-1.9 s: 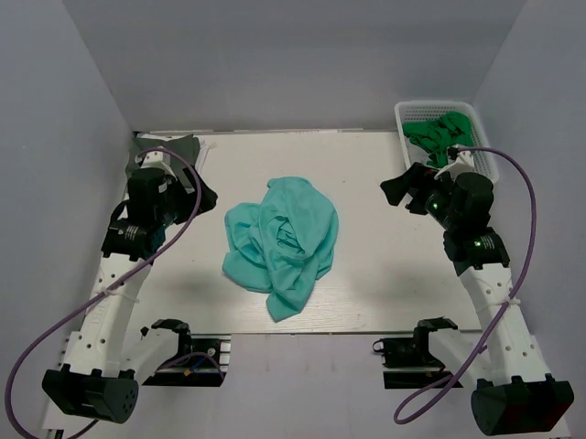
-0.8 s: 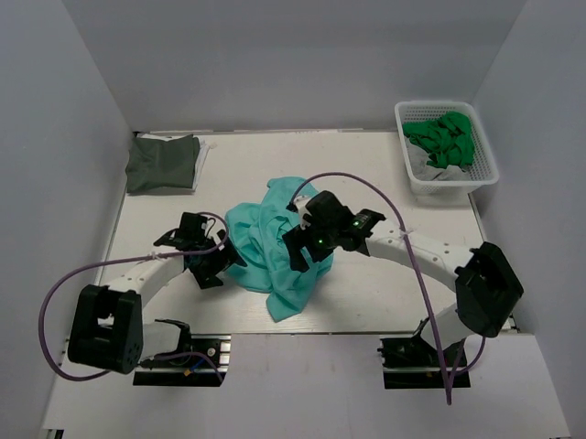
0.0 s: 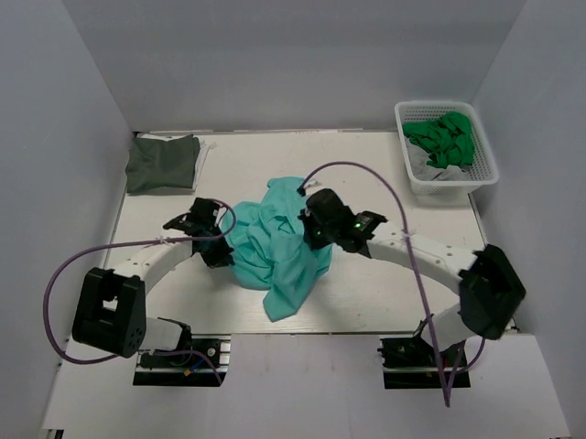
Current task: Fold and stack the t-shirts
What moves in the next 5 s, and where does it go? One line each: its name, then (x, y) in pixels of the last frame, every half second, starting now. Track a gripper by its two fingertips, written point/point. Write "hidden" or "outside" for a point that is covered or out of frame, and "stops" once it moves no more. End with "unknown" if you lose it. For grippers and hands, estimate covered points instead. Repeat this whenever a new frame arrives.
teal t-shirt: (280, 243) (294, 198) (306, 181) (295, 219) (288, 239) (288, 239) (288, 239) (288, 239) (288, 238) (288, 236) (301, 216)
robot's left gripper: (232, 262)/(232, 262) (203, 167)/(203, 167) (146, 139)/(146, 139) (192, 171)/(200, 167) (208, 187)/(237, 176) (312, 226)/(341, 235) (325, 239)/(353, 253) (333, 242)/(333, 242) (329, 216)/(329, 216) (315, 197)/(315, 197) (295, 168)/(295, 168)
robot's right gripper: (306, 237)/(306, 237) (382, 167)/(382, 167) (455, 146)/(455, 146) (373, 176)/(373, 176) (352, 196)/(380, 200) (383, 252)/(410, 265) (389, 261)/(416, 276) (382, 268)/(409, 279) (358, 276)/(380, 283) (355, 271)/(366, 276) (381, 228)/(381, 228)

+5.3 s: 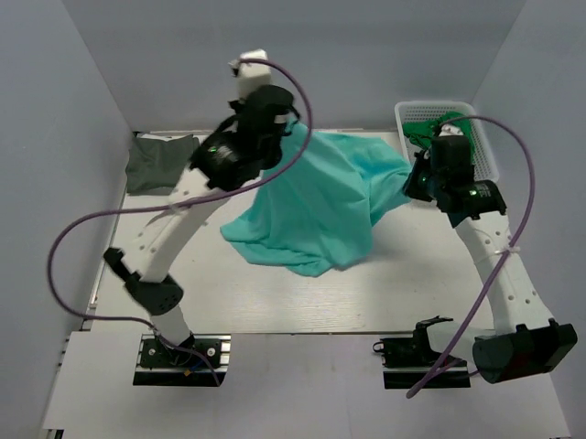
teal t-shirt: (311, 199) (290, 150) (289, 166) (311, 224) (315, 234) (312, 225) (312, 225) (300, 230) (299, 225) (305, 223) (309, 222)
robot's left gripper: (257, 112)/(257, 112) (139, 79)/(139, 79) (85, 85)/(85, 85) (201, 103)/(201, 103) (205, 168)/(232, 161) (235, 186)/(263, 178) (256, 264)/(285, 256) (220, 230)/(246, 220) (232, 184)/(261, 179) (217, 227)/(247, 218) (215, 257)/(244, 248)
robot's right gripper: (407, 185)/(407, 185) (458, 125)/(458, 125) (504, 117)/(504, 117) (416, 118)/(416, 118) (367, 161)/(390, 163) (357, 171)/(383, 172) (342, 212)/(366, 213) (330, 280)/(355, 275) (314, 271)/(338, 261) (337, 223)/(364, 223) (354, 232)/(380, 236)

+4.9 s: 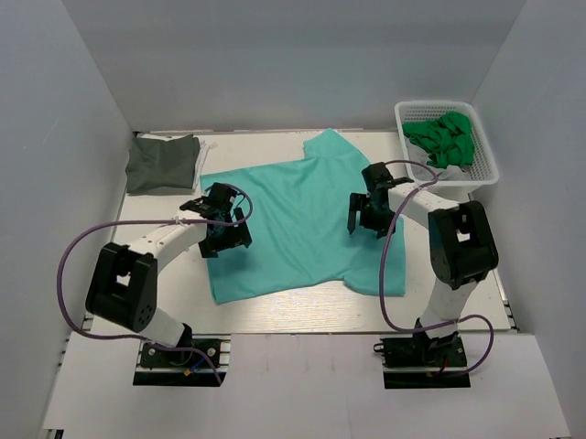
robot's left gripper: (217, 255)/(246, 245) (213, 243)/(240, 234) (208, 221)/(236, 212) (186, 278)/(213, 260) (198, 275)/(214, 263) (213, 262)/(213, 262) (214, 261)/(214, 261) (210, 265)/(210, 265) (209, 279)/(209, 279) (216, 241)/(216, 241) (221, 212)/(221, 212)
robot's right gripper: (351, 231)/(377, 235) (355, 241)/(381, 246) (351, 221)/(377, 226) (362, 256)/(389, 260) (365, 283)/(392, 290) (363, 294)/(391, 300) (368, 300)/(371, 300) (374, 305)/(374, 305) (373, 311)/(373, 311) (372, 270)/(372, 270) (384, 240)/(384, 240)

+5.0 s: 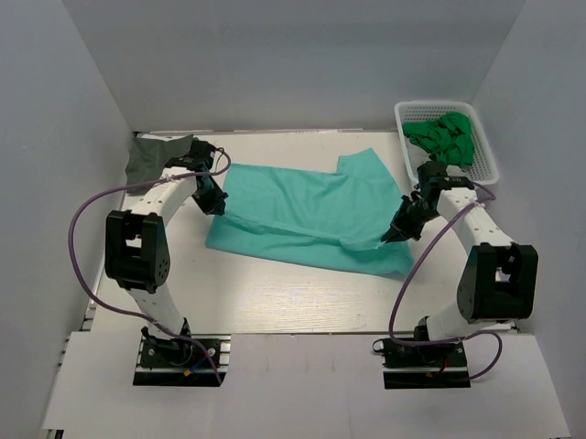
teal t-shirt: (314, 214) (314, 211) (314, 211) (311, 222) (311, 245) (312, 252) stops
robot's left gripper: (221, 212)/(221, 212) (216, 195)/(239, 179) (225, 216)/(249, 201) (218, 242)/(241, 226) (203, 272)/(229, 254) (196, 240)/(222, 221) (196, 256)/(222, 237) (194, 252)/(220, 233) (199, 216)/(225, 199) (202, 209)/(226, 194) (213, 204)/(217, 202)
robot's right gripper: (384, 240)/(384, 240) (381, 200)/(400, 216) (366, 231)/(388, 245) (373, 247)/(393, 264) (378, 275)/(401, 292) (359, 264)/(381, 278) (345, 256)/(366, 271) (343, 222)/(365, 235) (355, 187)/(381, 195) (348, 171)/(373, 174) (349, 177)/(373, 178)

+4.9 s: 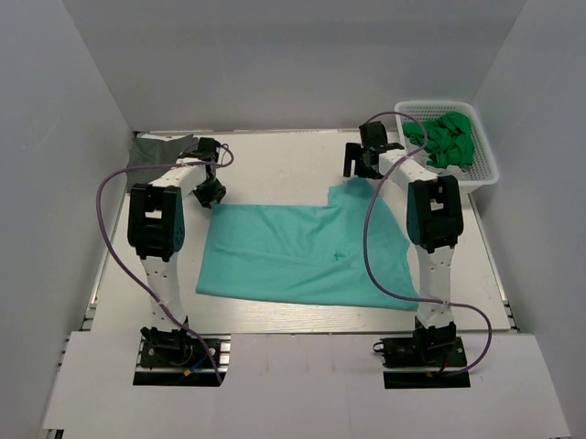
teal t-shirt: (312, 252) (312, 252) (312, 252) (312, 254) (310, 261) (307, 265) stops
robot's left gripper: (209, 206)/(219, 201) (218, 202)/(218, 202) (219, 204)/(219, 204) (215, 205)/(215, 205) (209, 222)/(209, 222) (205, 226)/(205, 226) (180, 249)/(205, 232) (212, 220)/(237, 203) (218, 238)/(243, 223) (217, 219)/(242, 205) (223, 251)/(252, 242)
robot's right gripper: (348, 174)/(373, 176) (351, 173)/(371, 175) (364, 180)/(364, 180) (374, 185)/(374, 185) (381, 220)/(381, 220) (374, 251)/(374, 251) (353, 285)/(379, 285) (322, 265)/(345, 264) (311, 282)/(331, 277) (316, 265)/(337, 258) (350, 287)/(377, 290)

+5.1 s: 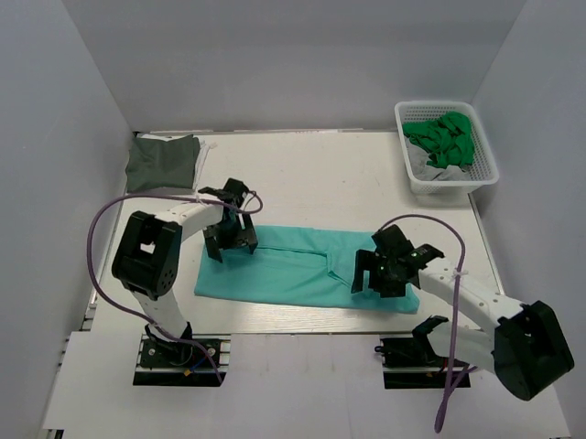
teal t-shirt: (306, 267) (290, 254) (280, 222) (291, 233) (294, 235) (294, 231) (294, 221) stops
robot's left gripper: (221, 260)/(250, 252) (228, 275)/(257, 266) (247, 266)/(275, 256) (279, 290)/(309, 281) (248, 272)/(282, 264) (227, 283)/(260, 271) (232, 283)/(264, 272) (236, 290)/(268, 280) (244, 295)/(275, 286) (253, 300)/(277, 293) (246, 297)/(276, 287)
robot's right gripper: (352, 289)/(380, 293) (335, 230)/(359, 234) (305, 172)/(323, 168) (295, 172)/(312, 169) (294, 178)/(317, 172) (286, 225)/(313, 223) (282, 204)/(308, 203) (287, 200)/(313, 197) (320, 271)/(346, 269) (327, 285)/(345, 285) (334, 290)/(339, 290)

